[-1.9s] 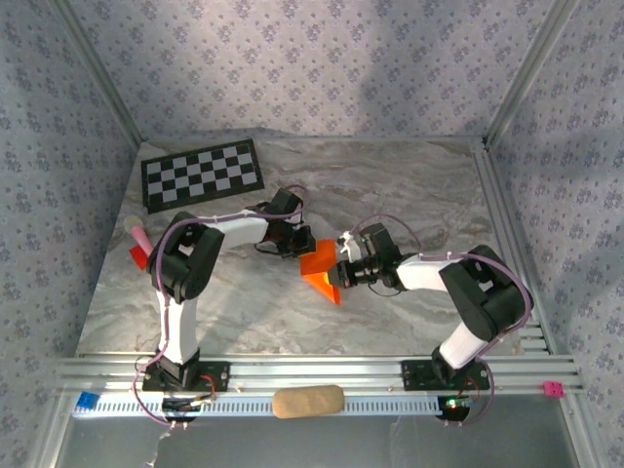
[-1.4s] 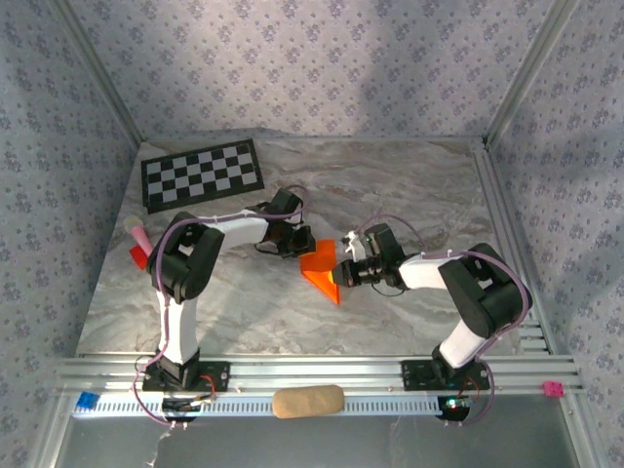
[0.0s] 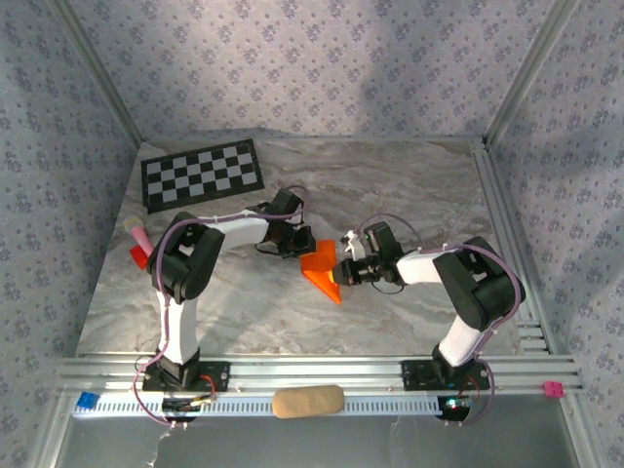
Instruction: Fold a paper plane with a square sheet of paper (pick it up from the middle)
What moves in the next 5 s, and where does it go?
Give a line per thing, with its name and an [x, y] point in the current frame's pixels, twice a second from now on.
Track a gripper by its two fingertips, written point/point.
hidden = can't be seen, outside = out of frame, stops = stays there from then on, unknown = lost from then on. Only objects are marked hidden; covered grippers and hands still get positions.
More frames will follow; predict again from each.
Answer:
robot's left gripper: [312, 253]/[314, 252] [312, 253]/[314, 252] [312, 253]/[314, 252] [307, 250]/[315, 248] [317, 260]/[322, 258] [320, 275]/[320, 275] [320, 274]/[321, 274] [317, 276]/[318, 275] stops
robot's right gripper: [330, 277]/[330, 277] [330, 277]/[330, 277] [331, 277]/[331, 277] [331, 277]/[331, 277] [331, 277]/[331, 277] [331, 277]/[331, 277] [331, 278]/[331, 277] [331, 277]/[331, 277] [329, 277]/[331, 277] [336, 264]/[345, 264] [325, 287]/[325, 287]

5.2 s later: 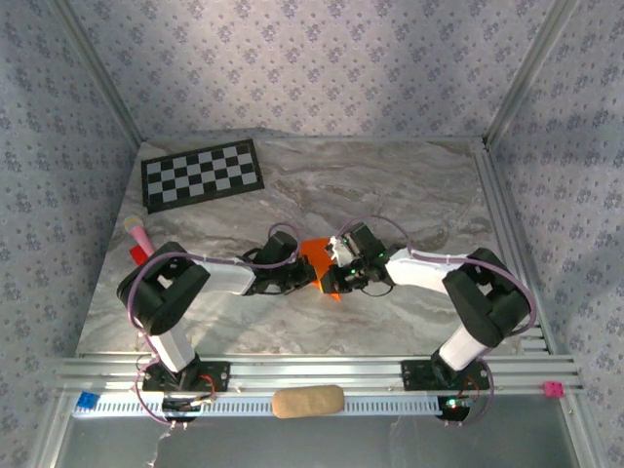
robot's left gripper: [315, 278]/[315, 278] [315, 278]/[315, 278] [314, 278]/[315, 278] [314, 278]/[315, 278] [314, 278]/[315, 277] [314, 278]/[315, 277] [314, 272]/[316, 271] [319, 280]/[320, 279] [309, 273]/[310, 272] [298, 268]/[299, 267] [308, 264]/[310, 263]
robot's right gripper: [321, 289]/[321, 289] [324, 293]/[324, 293] [328, 297]/[328, 297] [335, 302]/[336, 302] [335, 288]/[335, 288] [327, 289]/[328, 289] stops

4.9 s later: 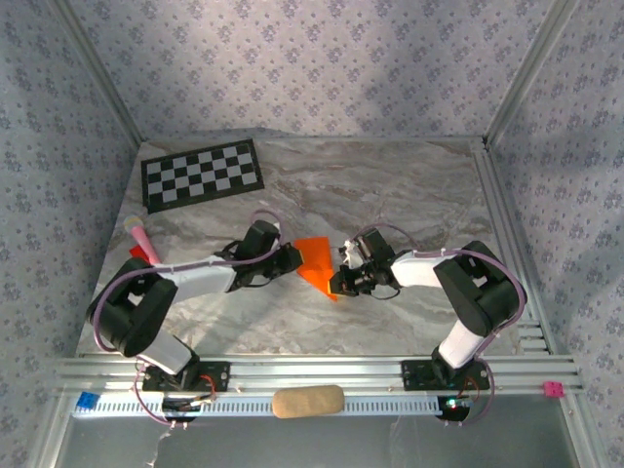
robot's left gripper: [299, 261]/[301, 260] [319, 283]/[320, 283] [313, 280]/[314, 279] [303, 274]/[304, 273] [297, 269]/[298, 268] [306, 263]/[308, 262] [308, 270]/[309, 270] stops
robot's right gripper: [330, 291]/[330, 291] [330, 291]/[330, 291] [330, 292]/[330, 292] [330, 291]/[330, 291] [330, 291]/[330, 291] [330, 291]/[330, 291] [332, 290]/[332, 290] [313, 284]/[313, 284] [325, 292]/[325, 292] [322, 284]/[323, 284] [337, 300]/[337, 300]

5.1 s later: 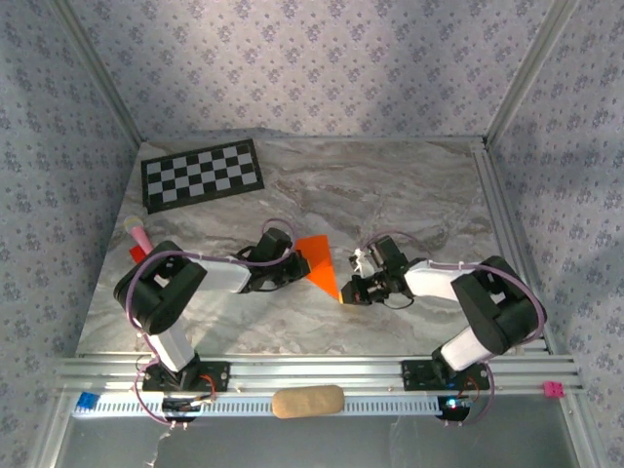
robot's left gripper: [307, 270]/[308, 269] [310, 276]/[312, 275] [283, 262]/[292, 257] [283, 271]/[292, 266] [285, 270]/[294, 263] [293, 266]/[303, 258] [297, 265]/[306, 258] [302, 262]/[308, 258] [305, 259]/[306, 258] stops
robot's right gripper: [340, 301]/[340, 301] [343, 278]/[349, 279] [335, 274]/[343, 274] [333, 273]/[336, 274] [335, 270]/[335, 270] [335, 267]/[335, 268] [337, 266]/[337, 266] [337, 266]/[338, 266] [338, 269]/[342, 270] [342, 264]/[352, 263] [347, 272]/[358, 266]

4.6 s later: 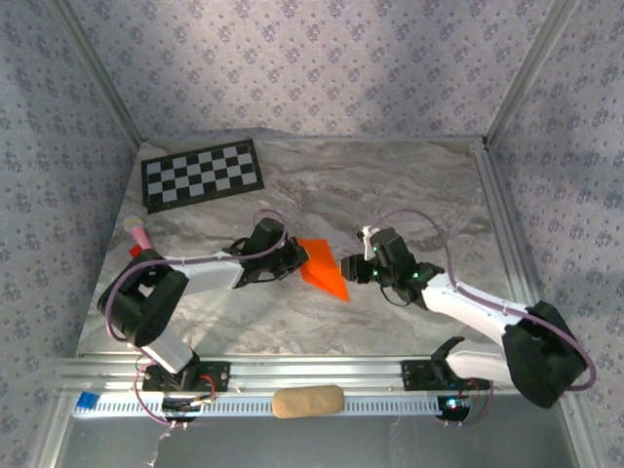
orange paper: [321, 267] [317, 266] [316, 267] [315, 267] [314, 267] [313, 267] [312, 266] stops
robot's right gripper: [343, 264]/[354, 263] [345, 274]/[356, 267] [349, 263]/[369, 255] [337, 281]/[353, 268] [329, 294]/[338, 281] [326, 288]/[331, 281] [324, 287]/[328, 281] [324, 285]/[327, 281] stops

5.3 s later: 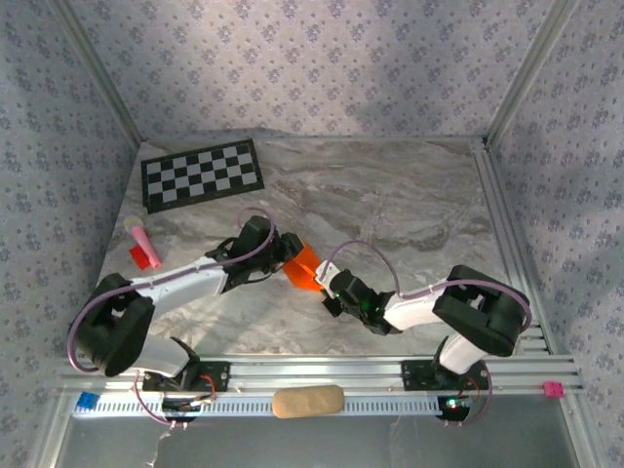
robot's left gripper: [289, 255]/[300, 246] [284, 255]/[295, 247] [286, 257]/[294, 250] [285, 259]/[292, 254] [288, 261]/[292, 257] [288, 267]/[291, 265] [287, 271]/[289, 269] [287, 271]/[289, 269] [287, 269]/[290, 267] [302, 260]/[304, 259] [303, 261]/[304, 260]
robot's right gripper: [325, 285]/[325, 285] [322, 283]/[322, 283] [316, 281]/[316, 281] stops

